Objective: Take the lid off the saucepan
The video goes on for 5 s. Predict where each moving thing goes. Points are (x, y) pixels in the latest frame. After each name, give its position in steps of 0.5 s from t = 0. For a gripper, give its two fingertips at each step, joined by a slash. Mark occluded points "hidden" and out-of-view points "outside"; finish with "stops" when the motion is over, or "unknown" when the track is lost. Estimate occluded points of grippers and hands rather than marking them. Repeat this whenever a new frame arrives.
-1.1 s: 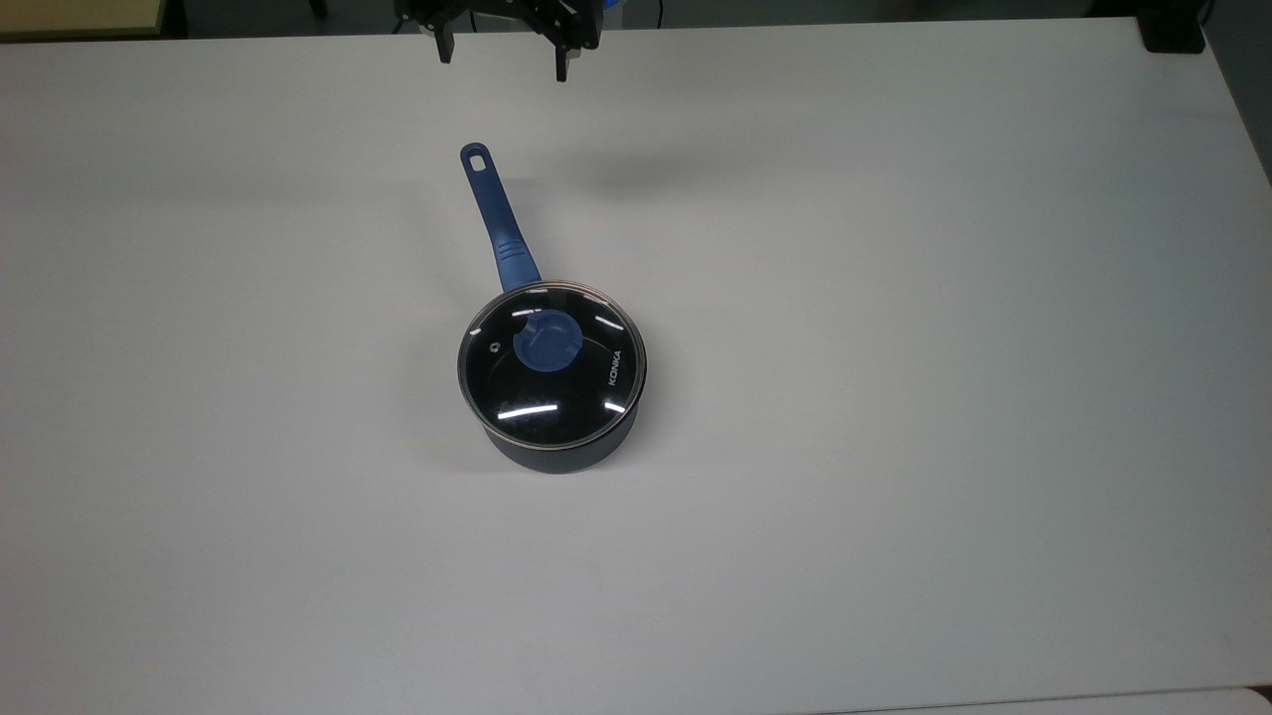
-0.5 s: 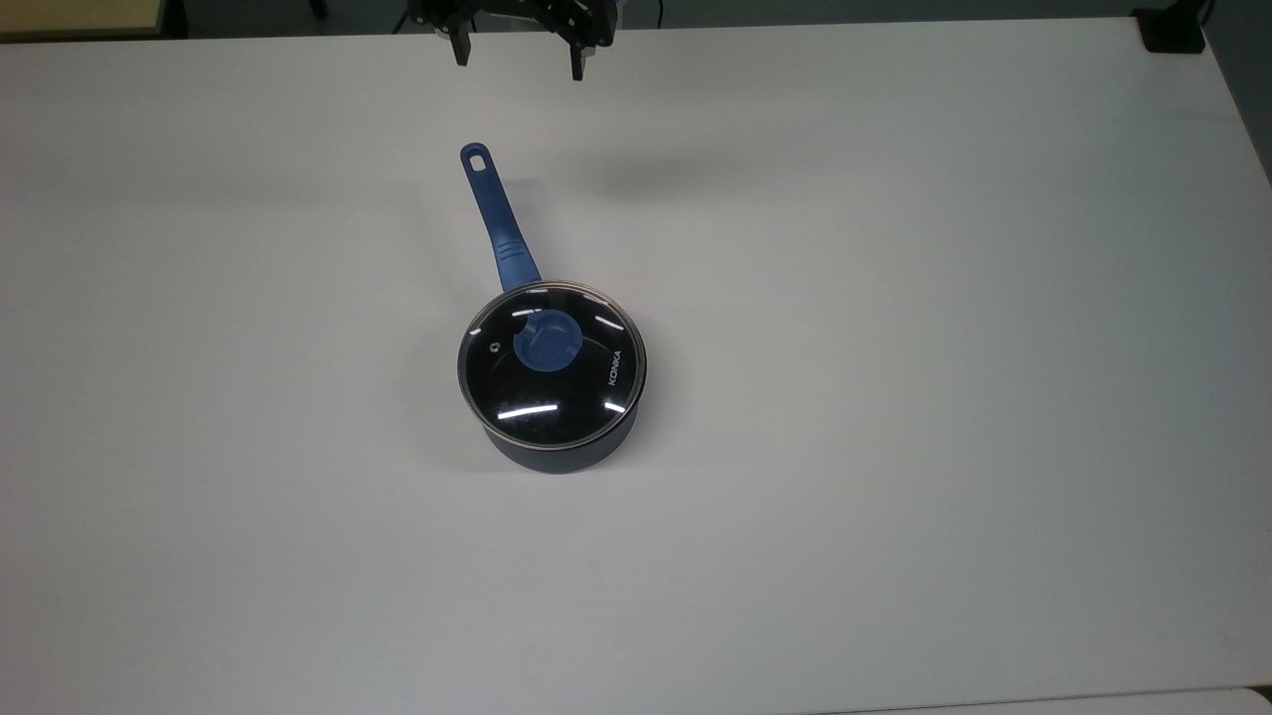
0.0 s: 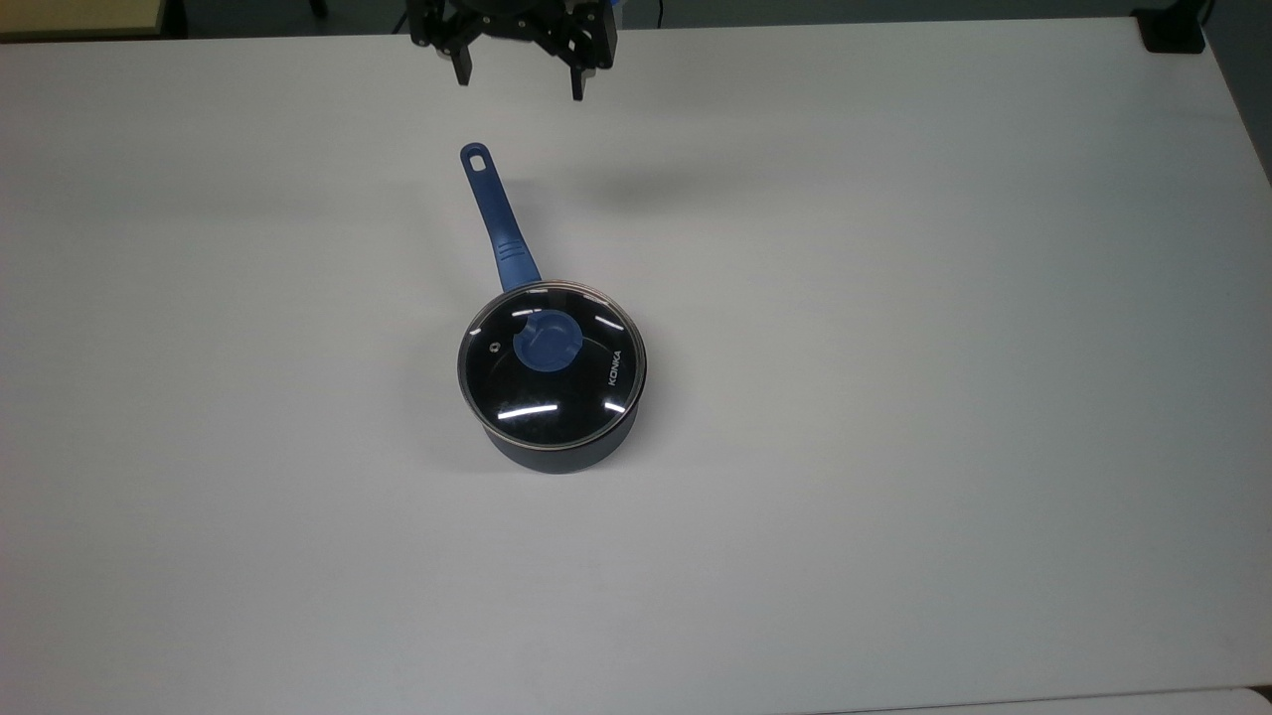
glass lid with blue knob: (553, 363) (553, 363) (553, 363) (553, 364) (558, 367) (552, 360) (525, 333) (664, 306) (778, 267) (788, 288) (791, 290)
gripper: (470, 77)/(573, 91) (408, 200)/(506, 225) (466, 302)/(552, 338) (505, 335)/(591, 370) (523, 346)/(584, 370) (521, 335)/(577, 357) (489, 307)/(547, 330) (638, 281)/(702, 296) (761, 251)/(819, 258) (776, 275)/(829, 281) (772, 272)/(827, 279)

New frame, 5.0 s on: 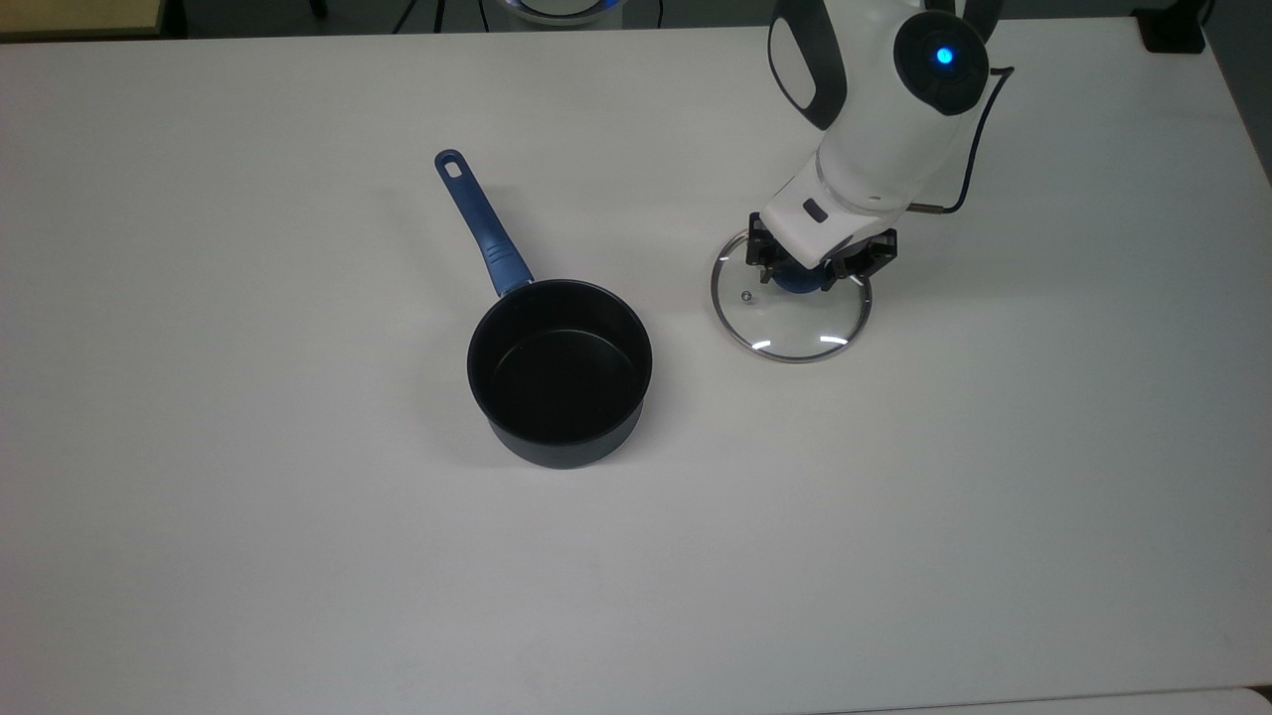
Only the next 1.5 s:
gripper: (771, 272)/(827, 279) (760, 266)/(841, 277) (679, 173)/(775, 178) (468, 88)/(575, 93)

